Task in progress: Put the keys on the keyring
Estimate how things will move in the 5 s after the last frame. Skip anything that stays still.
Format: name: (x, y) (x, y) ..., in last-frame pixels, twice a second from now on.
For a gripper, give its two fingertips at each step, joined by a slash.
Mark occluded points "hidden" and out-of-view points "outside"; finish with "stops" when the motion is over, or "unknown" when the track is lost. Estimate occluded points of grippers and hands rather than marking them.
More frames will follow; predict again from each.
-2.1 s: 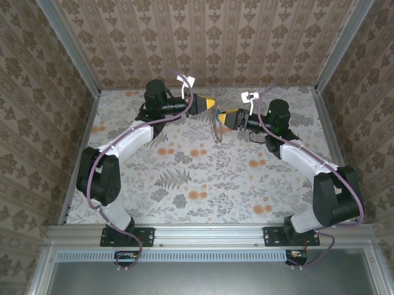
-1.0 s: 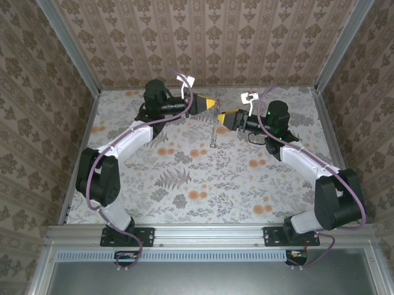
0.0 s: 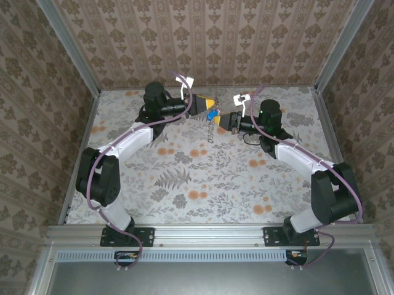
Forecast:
large metal keyring disc: (214, 121) (203, 124) (204, 128) (211, 132) (213, 129) (213, 125) (212, 124) (211, 124) (210, 122) (213, 121) (216, 119)
key with blue tag: (213, 114) (207, 120) (209, 121) (214, 118) (214, 112) (213, 109) (213, 109) (214, 109) (214, 109) (214, 108) (214, 112)
robot's left gripper: (214, 102)/(214, 102) (213, 101)/(213, 101) (211, 100)/(211, 100) (201, 102)/(202, 103) (206, 119)/(208, 121) (209, 125)/(213, 129) (206, 122)/(211, 125) (206, 122)/(211, 126) (207, 123)/(212, 126) (210, 121)/(210, 121) (208, 116)/(208, 116)

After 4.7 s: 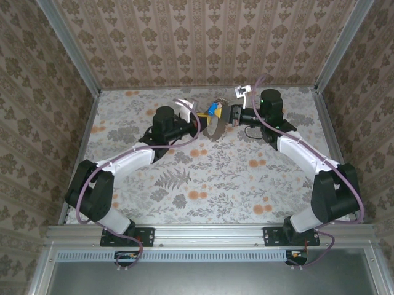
large metal keyring disc: (215, 120) (216, 118) (216, 119) (216, 120) (217, 122) (217, 124) (214, 119) (214, 121) (212, 117) (210, 118) (209, 125)
key with blue tag: (214, 108) (214, 115) (214, 117) (216, 117) (218, 116) (219, 116) (211, 117) (211, 118) (210, 111) (209, 111) (209, 117)
robot's right gripper: (215, 112)/(215, 112) (215, 119)/(215, 119) (216, 122)/(216, 122) (219, 119)/(219, 119) (220, 120)/(221, 120) (222, 119)/(223, 119) (228, 123)/(232, 123) (226, 114)/(230, 115) (220, 116)/(228, 114) (220, 116)/(228, 109) (209, 122)/(216, 113)

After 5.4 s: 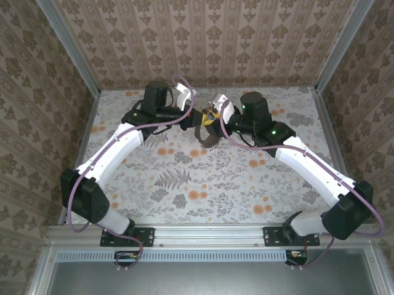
large metal keyring disc: (210, 125) (210, 127) (211, 129) (211, 130) (206, 136) (201, 141) stops
key with blue tag: (209, 119) (210, 119) (211, 119) (212, 120) (208, 125) (204, 131) stops
robot's left gripper: (207, 117)/(207, 117) (207, 120)/(207, 120) (207, 120)/(207, 120) (207, 120)/(207, 120) (205, 120)/(205, 120) (196, 132)/(196, 132) (199, 133)/(199, 133) stops
robot's right gripper: (204, 123)/(210, 114) (211, 116)/(212, 114) (216, 112)/(216, 112) (220, 111)/(225, 104) (218, 116)/(225, 107) (215, 116)/(221, 108) (205, 128)/(210, 120) (203, 131)/(207, 124) (202, 131)/(205, 125) (201, 131)/(204, 125) (203, 125)/(203, 125)

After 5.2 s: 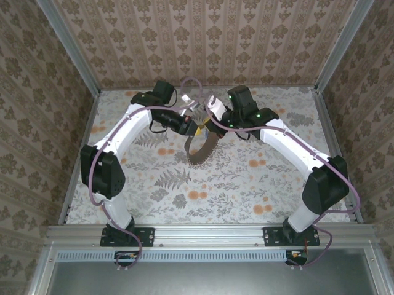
large metal keyring disc: (203, 143) (204, 141) (205, 141) (205, 141) (206, 141) (205, 139) (204, 131) (207, 133) (212, 131) (207, 136) (207, 138)
key with blue tag: (207, 132) (207, 129) (208, 128) (209, 128) (210, 128) (209, 125) (210, 122) (210, 123) (211, 124) (211, 125) (209, 128)
robot's left gripper: (200, 134)/(200, 134) (201, 132)/(201, 132) (201, 130)/(201, 130) (202, 131)/(202, 131) (203, 131)/(203, 131) (202, 128)/(202, 128) (200, 125)/(201, 126) (190, 115)/(194, 118) (196, 113)/(198, 116) (204, 115)/(205, 119) (206, 115)/(207, 118)
robot's right gripper: (205, 123)/(205, 123) (212, 117)/(212, 117) (212, 116)/(212, 116) (211, 117)/(212, 116) (210, 118)/(210, 117) (211, 115)/(211, 114) (212, 113)/(212, 113) (212, 112)/(212, 112) (211, 113)/(211, 113) (211, 115)/(211, 115) (211, 117)/(211, 117)

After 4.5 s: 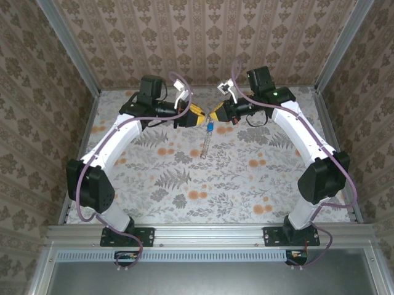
large metal keyring disc: (207, 136) (207, 138) (210, 138) (209, 138) (208, 136) (208, 135) (209, 135) (210, 133) (214, 130) (214, 126) (212, 123)
key with blue tag: (211, 125) (209, 128) (211, 128) (211, 127) (211, 126) (211, 126) (211, 127) (212, 125) (214, 121) (215, 118) (214, 115)
robot's left gripper: (204, 116)/(205, 119) (206, 115)/(207, 118) (210, 118)/(210, 121) (208, 117)/(209, 121) (204, 112)/(205, 117) (208, 115)/(209, 119) (211, 118)/(212, 121) (212, 118)/(212, 118) (213, 115)/(213, 115) (214, 111)/(214, 111) (213, 107)/(213, 107)
robot's right gripper: (211, 115)/(211, 115) (211, 117)/(211, 117) (211, 118)/(212, 117) (212, 117)/(212, 117) (212, 117)/(212, 116) (211, 116)/(211, 116) (212, 116)/(212, 116) (212, 115)/(212, 115) (226, 114)/(230, 109) (221, 119)/(225, 116) (213, 123)/(216, 119)

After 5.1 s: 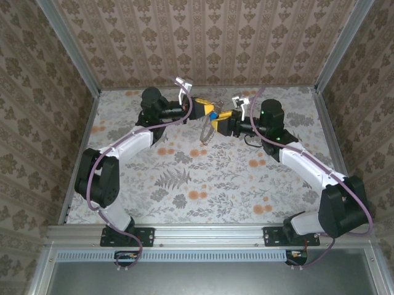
large metal keyring disc: (211, 122) (210, 120) (213, 124) (211, 127) (208, 127) (209, 126) (200, 120) (189, 128) (177, 141) (172, 153) (174, 159)
key with blue tag: (214, 114) (211, 117) (213, 117) (215, 116) (214, 115) (213, 111) (203, 108) (194, 126) (185, 150) (177, 172) (173, 183)
robot's left gripper: (213, 107)/(213, 107) (213, 106)/(213, 106) (210, 107)/(210, 107) (209, 111)/(209, 111) (209, 113)/(209, 113) (206, 110)/(208, 113) (187, 101)/(190, 104) (182, 102)/(185, 105) (181, 106)/(185, 108) stops
robot's right gripper: (212, 122)/(215, 118) (211, 117)/(212, 116) (214, 119)/(214, 118) (216, 117)/(217, 116) (216, 115)/(217, 115) (214, 112)/(215, 112) (204, 107)/(204, 107) (193, 114)/(193, 114) (184, 152)/(184, 152) (180, 169)/(180, 169) (173, 187)/(179, 184)

